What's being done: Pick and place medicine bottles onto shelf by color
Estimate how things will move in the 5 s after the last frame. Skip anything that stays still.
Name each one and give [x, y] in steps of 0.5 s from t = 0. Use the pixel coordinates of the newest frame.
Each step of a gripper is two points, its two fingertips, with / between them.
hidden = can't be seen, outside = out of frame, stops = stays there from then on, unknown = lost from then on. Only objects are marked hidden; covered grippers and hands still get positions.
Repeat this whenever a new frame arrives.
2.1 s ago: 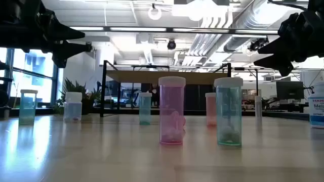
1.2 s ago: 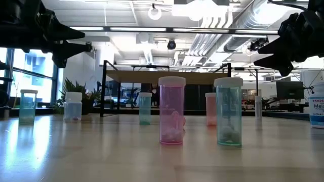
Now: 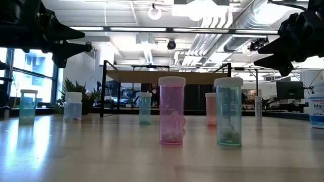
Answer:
robot's left gripper: [89, 48]/[85, 36] [89, 48]/[85, 35] [89, 51]/[87, 37] [89, 59]/[87, 42] [91, 39]/[88, 20] [92, 36]/[90, 21] [88, 57]/[86, 45] [80, 78]/[74, 71] [77, 94]/[71, 91] [78, 102]/[72, 101] [76, 101]/[73, 101]

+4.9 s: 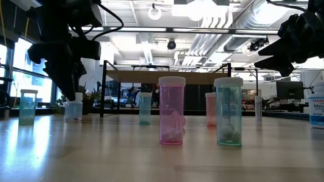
clear bottle with white cap: [73, 107] [82, 92] [109, 53] [117, 48] [124, 46] [130, 57] [127, 62] stops
robot's left gripper: [76, 102]/[73, 101] [86, 87]/[84, 85] [118, 44]/[119, 41] [123, 33]/[126, 31] [125, 43]/[129, 42] [129, 56]/[133, 55] [125, 60]/[129, 59] [125, 60]/[129, 59] [124, 60]/[128, 59] [124, 63]/[128, 62] [123, 64]/[129, 62]

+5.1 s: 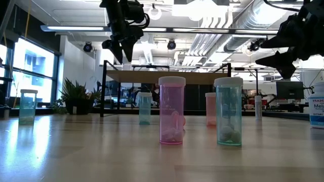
translucent red pill bottle: [212, 109] [212, 109] [212, 109] [212, 109] [212, 109] [212, 109] [212, 109] [212, 109] [212, 109] [210, 107] [198, 90]
robot's left gripper: [122, 64]/[130, 62] [126, 58]/[134, 55] [134, 39]/[140, 34] [136, 24]/[141, 15] [146, 30]/[152, 18] [143, 33]/[148, 20] [144, 30]/[148, 15] stops
robot's right gripper: [259, 49]/[255, 63] [255, 39]/[252, 55] [253, 20]/[249, 36] [256, 19]/[255, 33] [251, 27]/[248, 41] [231, 28]/[226, 42] [223, 39]/[218, 53] [215, 75]/[210, 83] [213, 98]/[209, 101] [211, 102]/[210, 104] [196, 81]/[196, 84]

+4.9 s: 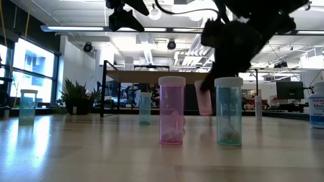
translucent red pill bottle: [204, 98] [179, 63] [167, 46] [181, 54] [186, 67] [180, 69] stops
robot's left gripper: [144, 30]/[148, 16] [140, 28]/[144, 17] [136, 32]/[142, 23] [136, 33]/[142, 24] [136, 33]/[142, 24] [136, 33]/[142, 24] [136, 33]/[142, 24] [136, 33]/[142, 25] [135, 34]/[140, 26] [131, 38]/[136, 29] [123, 38]/[127, 29]
robot's right gripper: [201, 89]/[201, 92] [173, 52]/[175, 55] [164, 40]/[166, 42] [179, 49]/[181, 50] [183, 63]/[185, 64] [177, 65]/[179, 66] [179, 68]/[180, 68] [179, 68]/[181, 69] [179, 65]/[182, 67] [180, 61]/[183, 63] [184, 53]/[187, 55]

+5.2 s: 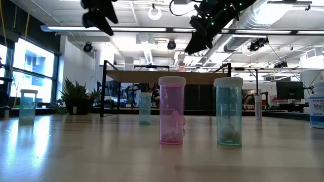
robot's left gripper: [112, 34]/[116, 23] [76, 20]/[76, 2] outside outside outside outside outside outside outside outside [71, 11]/[68, 0]
robot's right gripper: [185, 52]/[188, 54] [185, 52]/[188, 54] [183, 44]/[186, 47] [181, 37]/[184, 41] [182, 34]/[185, 39] [182, 31]/[184, 36] [182, 32]/[184, 37] stops

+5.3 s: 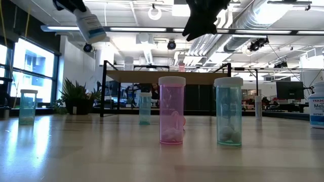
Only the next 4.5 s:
white bottle with blue label: [90, 26] [104, 23] [120, 32] [129, 45] [126, 56] [124, 63] stops
robot's left gripper: [86, 19]/[86, 13] [100, 16]/[102, 15] [117, 25]/[118, 24] [127, 39]/[127, 39] [127, 53]/[126, 52] [125, 58]/[125, 57] [126, 59]/[124, 58] [127, 58]/[126, 57] [133, 47]/[134, 46] [135, 32]/[136, 26]
robot's right gripper: [183, 37]/[187, 41] [186, 42]/[191, 46] [187, 43]/[191, 47] [187, 43]/[191, 47] [187, 44]/[191, 47] [187, 44]/[191, 47] [188, 45]/[192, 48] [189, 46]/[193, 48] [191, 47]/[195, 50] [191, 47]/[196, 51]

